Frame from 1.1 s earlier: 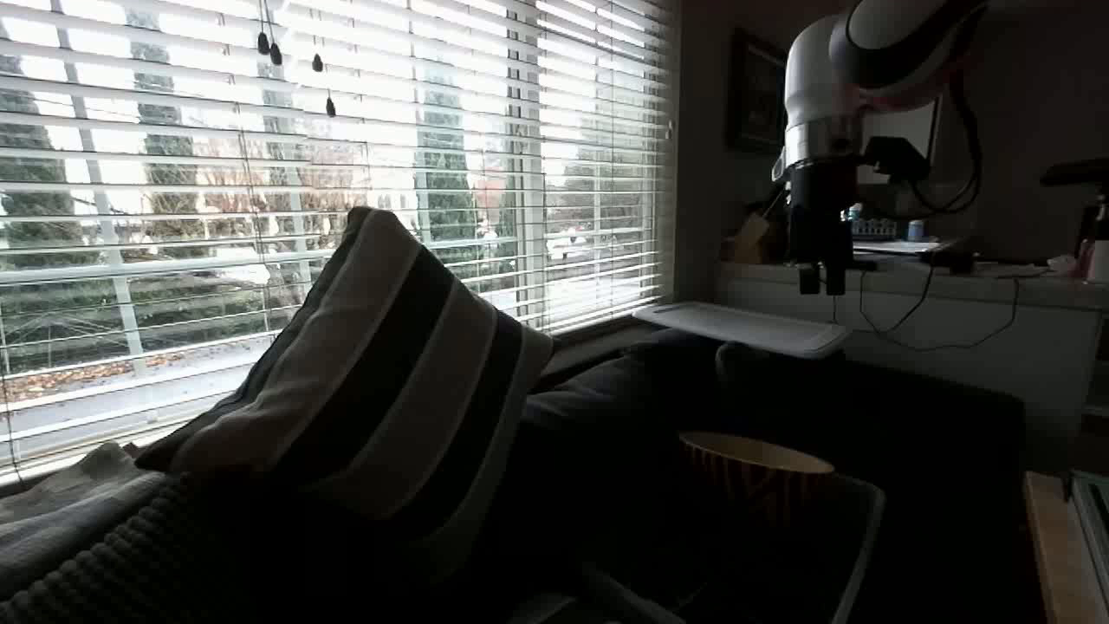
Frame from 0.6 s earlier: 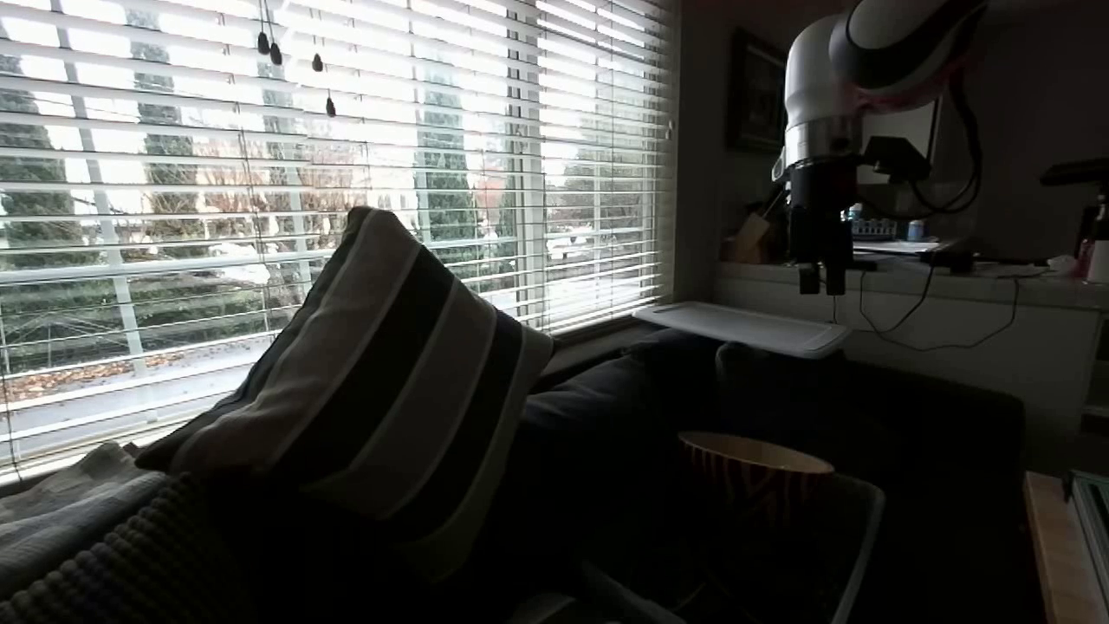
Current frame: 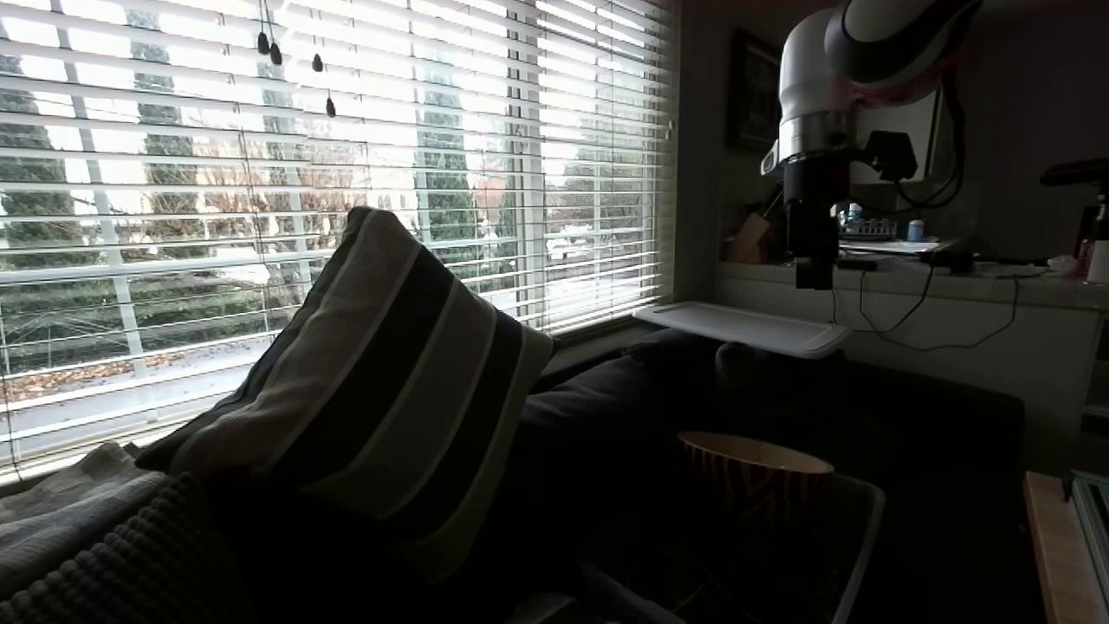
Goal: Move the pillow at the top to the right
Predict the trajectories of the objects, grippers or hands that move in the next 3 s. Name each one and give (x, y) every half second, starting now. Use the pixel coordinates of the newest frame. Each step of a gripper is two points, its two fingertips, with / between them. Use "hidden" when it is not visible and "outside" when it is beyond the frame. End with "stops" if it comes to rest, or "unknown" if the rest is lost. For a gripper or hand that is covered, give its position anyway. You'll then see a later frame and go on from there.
gripper: (823, 291)/(807, 290) (732, 275)/(735, 275) (655, 288)/(670, 292) (614, 293)/(633, 298) (613, 291)/(631, 297) (610, 292)/(628, 297) (577, 307)/(597, 315)

